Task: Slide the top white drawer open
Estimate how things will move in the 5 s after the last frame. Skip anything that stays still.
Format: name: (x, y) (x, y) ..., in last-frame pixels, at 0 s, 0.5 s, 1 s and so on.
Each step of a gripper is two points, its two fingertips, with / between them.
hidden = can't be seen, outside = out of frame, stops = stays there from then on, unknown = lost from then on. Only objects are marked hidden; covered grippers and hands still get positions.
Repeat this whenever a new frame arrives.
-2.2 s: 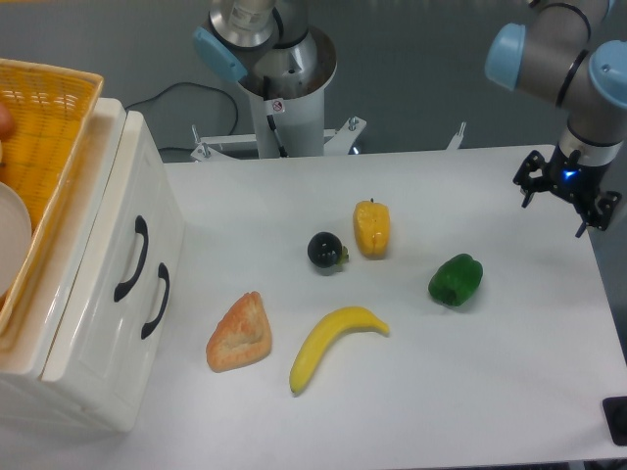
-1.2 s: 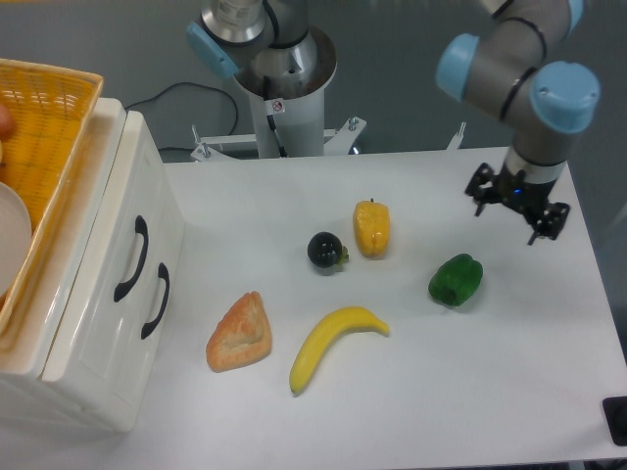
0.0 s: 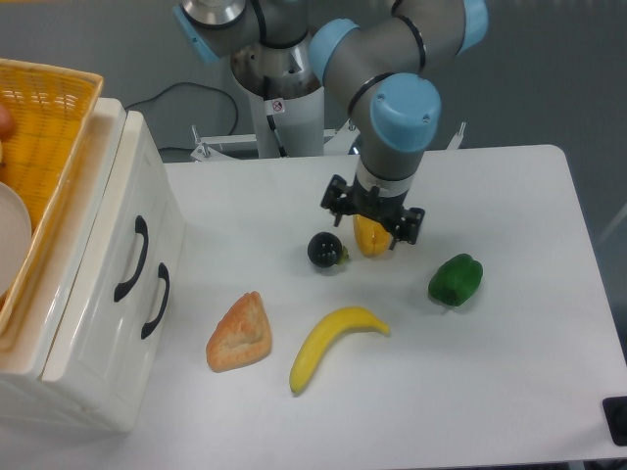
gripper: (388, 241)/(339, 219) (350, 251)/(295, 238) (315, 260)/(259, 245) (271, 254)/(216, 236) (246, 254)/(190, 235) (216, 259)/(158, 238) (200, 268)/(141, 246) (197, 274)/(139, 252) (196, 277)/(139, 255) stops

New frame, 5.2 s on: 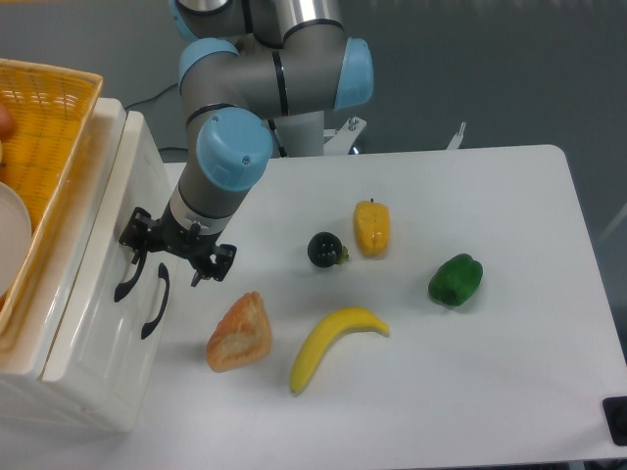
top white drawer: (41, 253) (42, 253) (45, 253) (48, 254) (52, 254) (55, 255) (59, 256) (67, 258) (80, 259) (94, 261) (106, 263)
gripper: (191, 280)/(138, 259) (189, 280)/(139, 260) (187, 282)/(140, 263) (182, 280)/(142, 264) (179, 279)/(143, 264) (172, 277)/(148, 267) (172, 277)/(150, 268) (174, 277)/(156, 270) (190, 280)/(173, 274) (206, 282)/(189, 276) (215, 283)/(198, 278)

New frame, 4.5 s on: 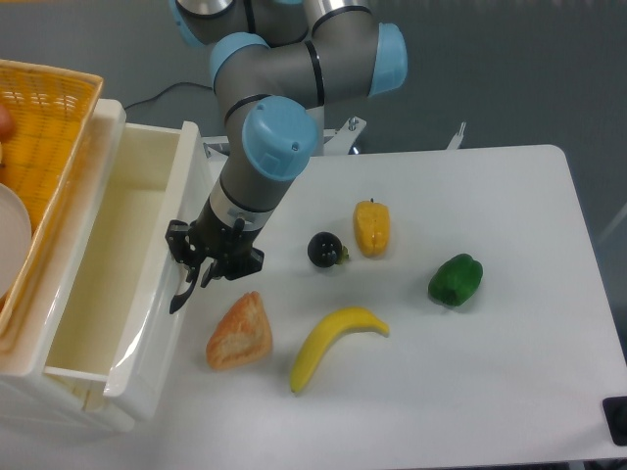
top white drawer: (94, 261) (106, 263) (116, 265) (126, 267) (136, 268) (144, 270) (150, 271) stops
gripper: (206, 282)/(189, 276) (215, 283)/(198, 278) (225, 284)/(210, 279) (237, 285)/(221, 280) (245, 287)/(230, 282) (251, 287)/(236, 283) (259, 289)/(244, 285) (265, 290)/(249, 286) (276, 291)/(246, 283) (284, 292)/(252, 283) (319, 294)/(264, 277)

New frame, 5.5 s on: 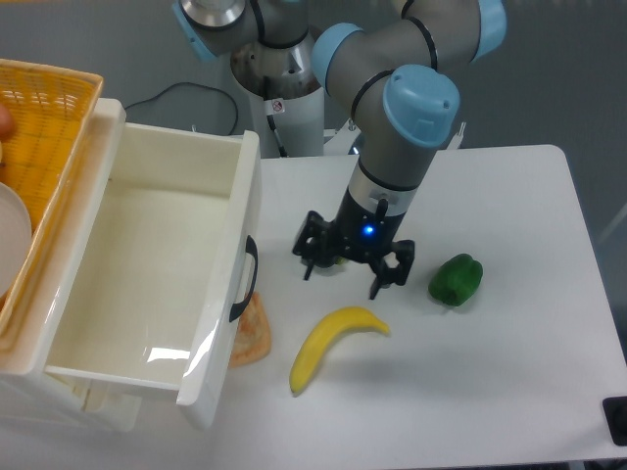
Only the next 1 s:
gripper: (363, 296)/(303, 279) (424, 276)/(366, 257) (464, 267)/(417, 235)

